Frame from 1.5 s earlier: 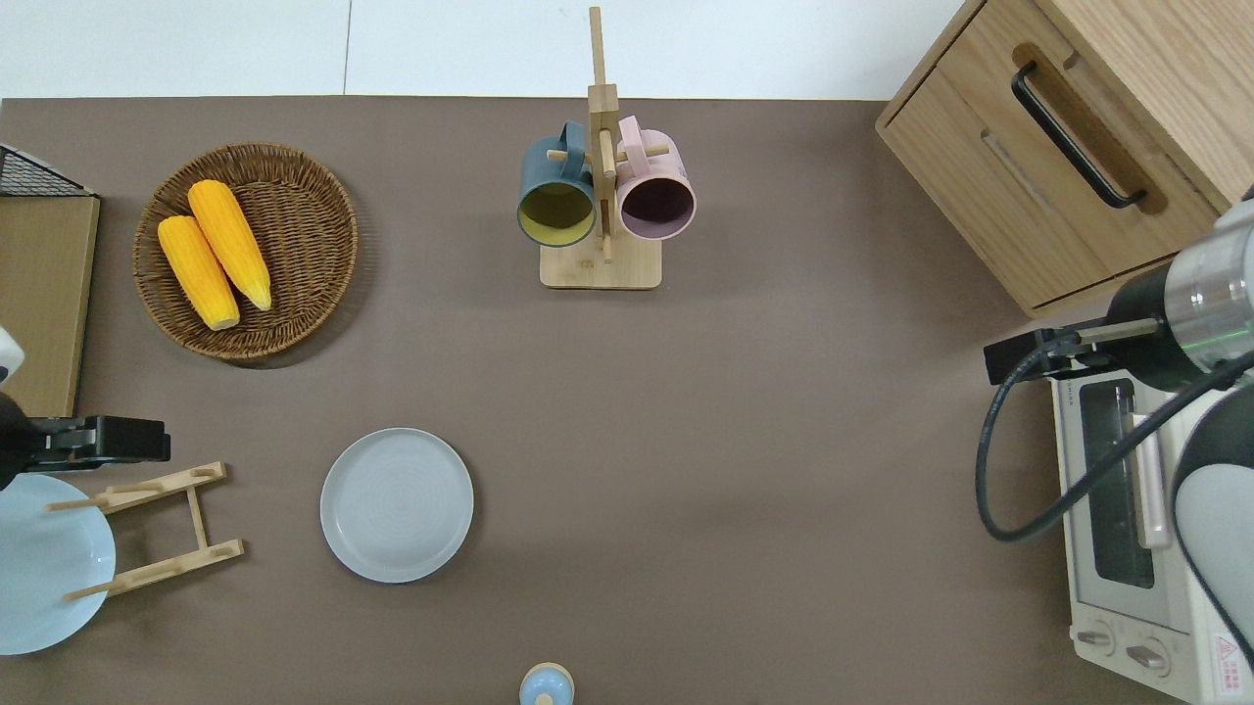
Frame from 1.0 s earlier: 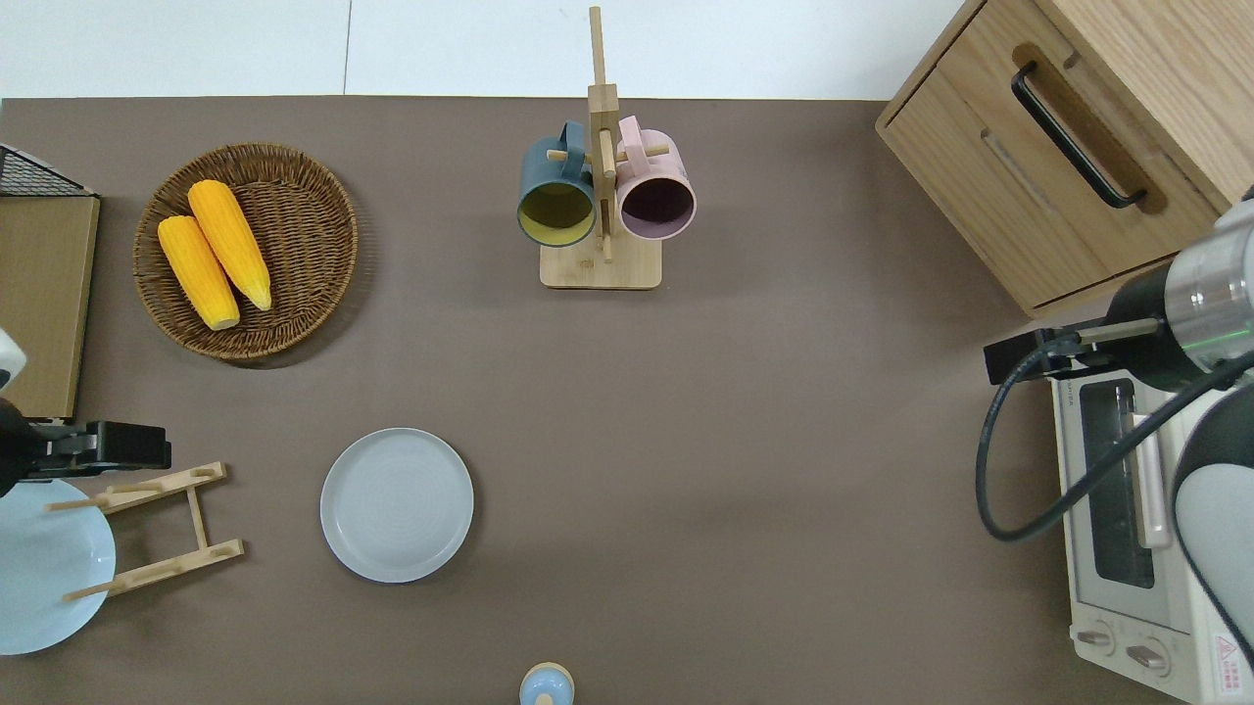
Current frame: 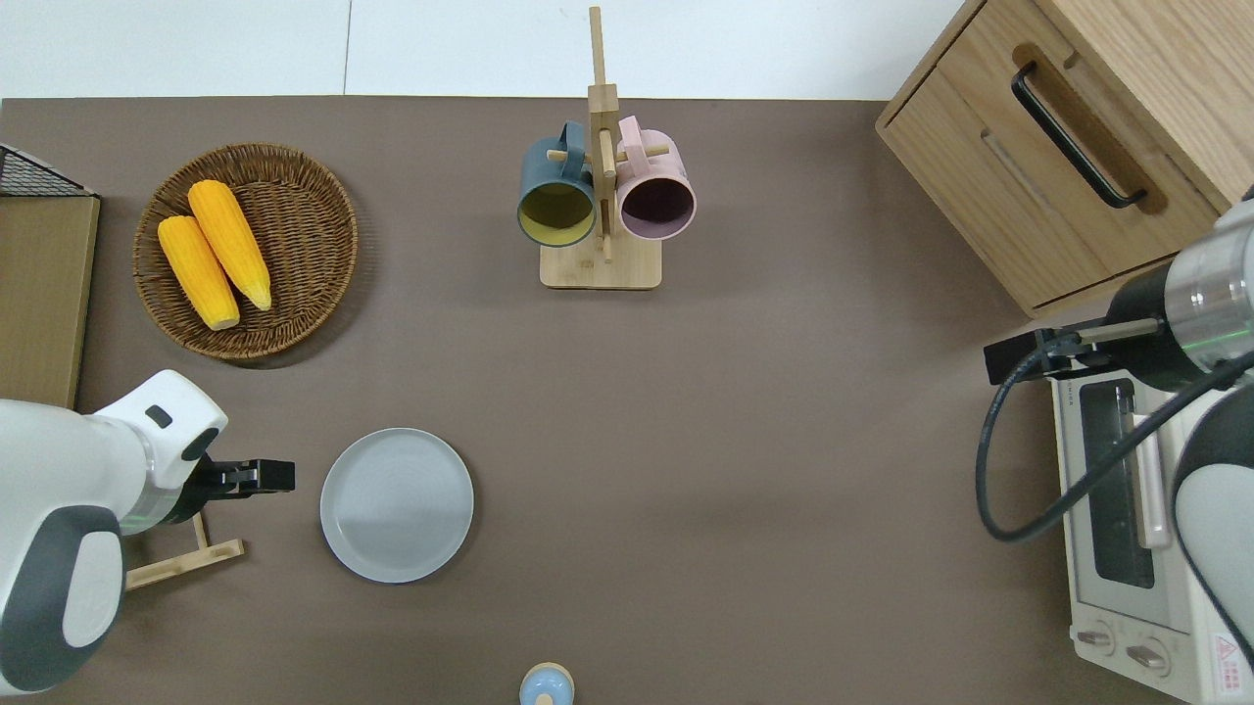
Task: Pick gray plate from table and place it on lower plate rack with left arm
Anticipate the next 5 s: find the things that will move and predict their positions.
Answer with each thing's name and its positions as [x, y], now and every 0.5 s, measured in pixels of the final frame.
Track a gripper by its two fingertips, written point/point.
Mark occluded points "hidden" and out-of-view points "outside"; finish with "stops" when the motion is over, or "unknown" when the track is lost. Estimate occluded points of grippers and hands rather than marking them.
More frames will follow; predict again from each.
gray plate: [396, 505] [396, 505] [396, 505] [396, 505] [395, 501] [394, 497] [379, 491] [341, 484] [263, 493] [172, 514] [113, 526]
robot's left gripper: [285, 483]/[203, 493] [318, 516]/[242, 526] [358, 534]/[287, 551] [377, 531]/[309, 548] [361, 531]/[332, 539] [340, 527]/[338, 527] [313, 515]/[312, 516] [273, 509]/[273, 509] [185, 516]/[184, 517] [65, 548]/[64, 548] [6, 559]/[5, 560]

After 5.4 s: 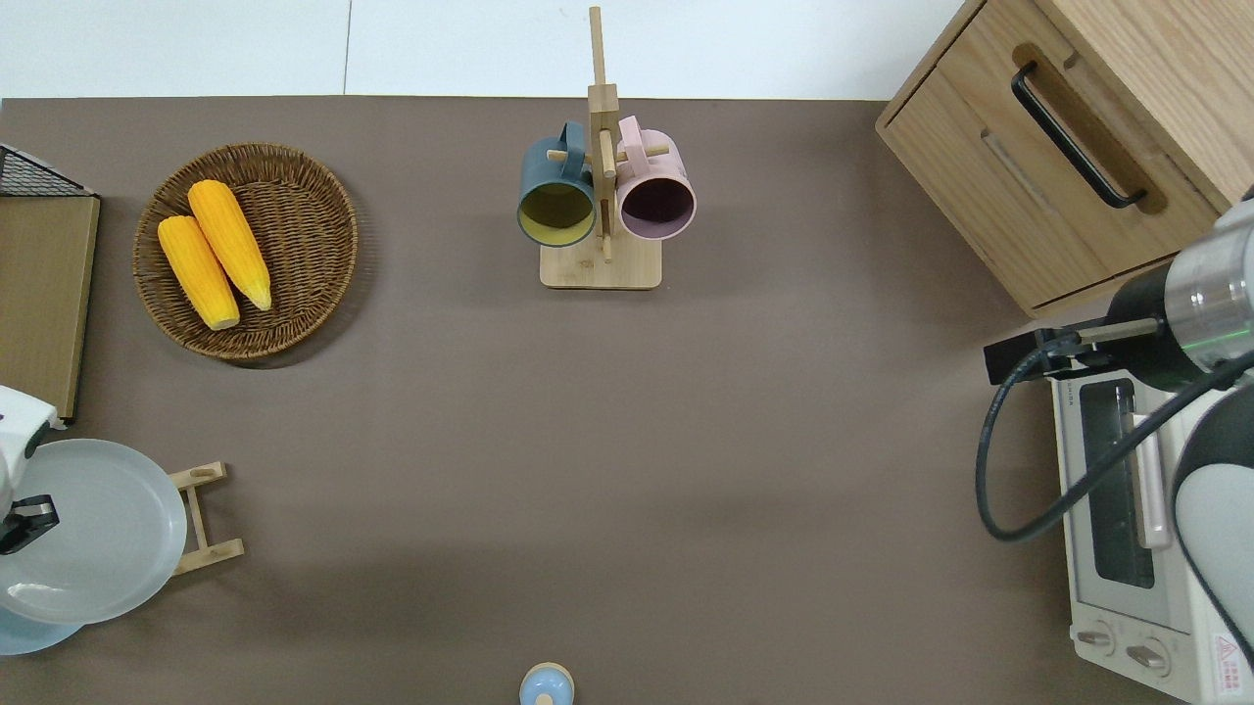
gray plate: [84, 531] [117, 529] [104, 531] [114, 523] hidden [94, 521] [119, 521] [139, 524] [139, 536] stops
robot's left gripper: outside [18, 566]/[17, 566] outside [7, 540]/[6, 540] outside outside [26, 529]/[25, 529] [57, 533]/[56, 534] [109, 524]/[33, 544] [160, 487]/[49, 518] [224, 465]/[115, 493]

